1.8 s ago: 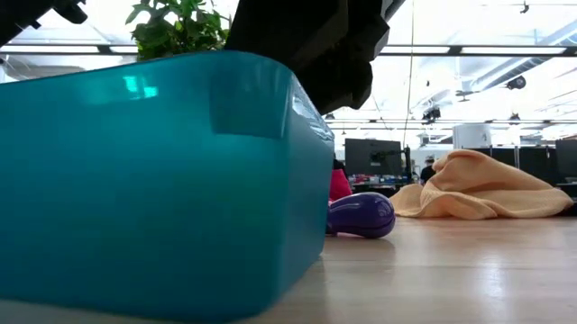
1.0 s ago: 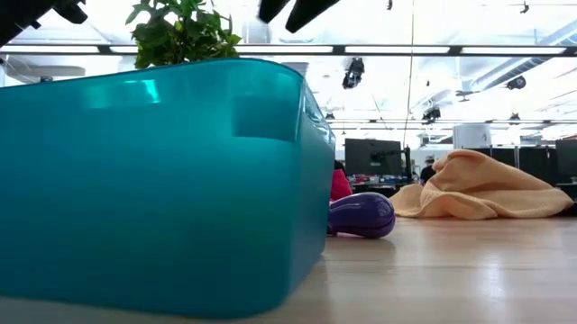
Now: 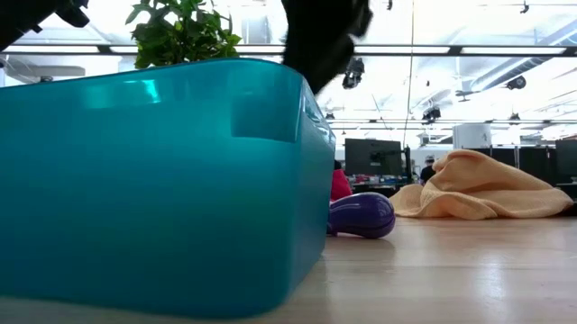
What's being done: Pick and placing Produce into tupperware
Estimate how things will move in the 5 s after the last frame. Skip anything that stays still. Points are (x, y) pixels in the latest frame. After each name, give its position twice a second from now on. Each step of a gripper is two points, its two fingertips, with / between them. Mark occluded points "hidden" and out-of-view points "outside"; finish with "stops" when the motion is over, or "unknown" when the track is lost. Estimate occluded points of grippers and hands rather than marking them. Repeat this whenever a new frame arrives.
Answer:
small red toy fruit: hidden hidden hidden hidden hidden hidden hidden hidden (346, 148) (328, 63) hidden
robot's right gripper: (281, 101)/(288, 113) (316, 51)/(309, 72) (360, 104)/(359, 118) (366, 168)/(372, 176) (351, 225)/(358, 220) (348, 222)/(354, 219) (350, 222)/(353, 220) (352, 222)/(354, 222) (338, 147)/(340, 152) (322, 25)/(320, 41) (293, 31)/(293, 53)

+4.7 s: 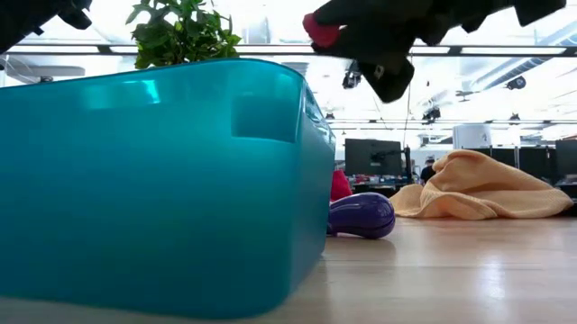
robot's right gripper: (315, 26)/(313, 45) (266, 45)/(268, 66) (266, 120)/(270, 126) (278, 113)/(283, 121) (274, 109)/(282, 117) (293, 29)/(305, 31) (350, 48)/(358, 60) (359, 78)/(370, 98) (364, 170)/(375, 164) (365, 228)/(376, 209) (354, 238)/(366, 218)

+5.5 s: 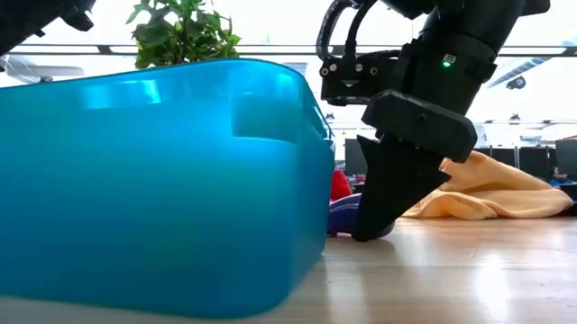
purple toy eggplant: (355, 216) (355, 216) (360, 210) (373, 183) (348, 132) (274, 28) (198, 46) (137, 76) (128, 79) hidden hidden
robot's right gripper: (359, 247)/(369, 227) (362, 244)/(367, 233) (366, 238)/(370, 229) (377, 194)/(379, 190) (361, 153)/(365, 153) (281, 29)/(290, 49) (219, 66)/(234, 84) (151, 90)/(171, 103) (137, 91)/(157, 106) (132, 95)/(161, 115) (144, 25)/(169, 43)

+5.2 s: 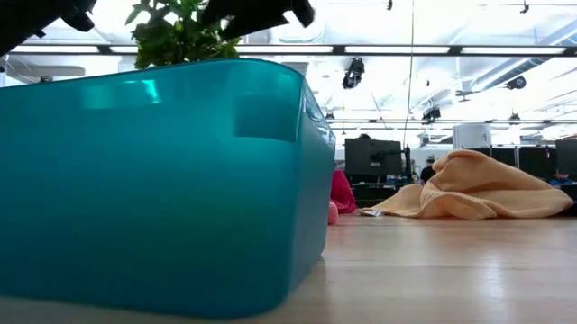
small pink toy fruit: (327, 212) (327, 212) (327, 212) (327, 212) (327, 212) (327, 212) (327, 212) (328, 212) (329, 212) hidden (261, 31)
robot's right gripper: (204, 21)/(223, 33) (328, 68)/(334, 77) (349, 137)/(361, 152) (319, 192)/(340, 194) (317, 216)/(339, 213) (305, 205)/(328, 205) (313, 215)/(336, 213) (316, 215)/(334, 213) (322, 215)/(329, 214) (310, 190)/(314, 190) (277, 87)/(281, 90)

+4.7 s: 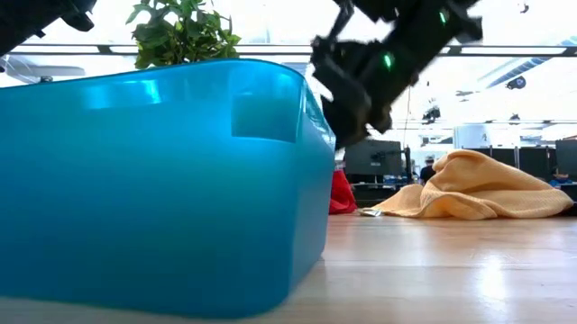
small pink toy fruit: hidden (261, 31) (199, 24) hidden hidden hidden hidden hidden hidden hidden hidden
robot's right gripper: (308, 160)/(311, 160) (254, 32)/(258, 40) (190, 20)/(198, 32) (164, 106)/(174, 113) (172, 125)/(186, 134) (145, 68)/(178, 92) (235, 74)/(274, 78) (249, 135)/(296, 138) (264, 180)/(315, 181) (256, 192)/(309, 197) (256, 207)/(309, 215)

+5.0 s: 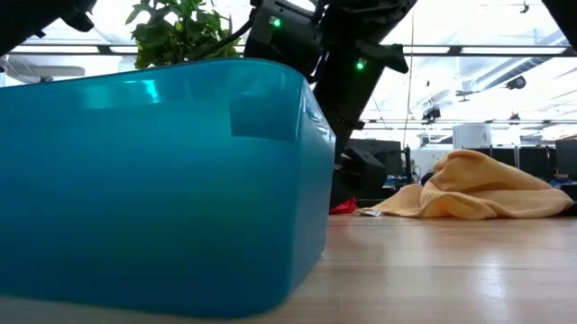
round green toy fruit: hidden hidden hidden hidden (225, 13) (175, 49) (124, 82) (114, 92) hidden hidden hidden
robot's right gripper: (256, 207)/(309, 215) (260, 206)/(297, 213) (264, 206)/(293, 210) (253, 148)/(281, 159) (197, 11)/(228, 51) (139, 23)/(181, 76) (78, 72)/(133, 123) (69, 66)/(134, 126) (99, 50)/(149, 96) (120, 64)/(162, 97) (149, 103)/(192, 127)

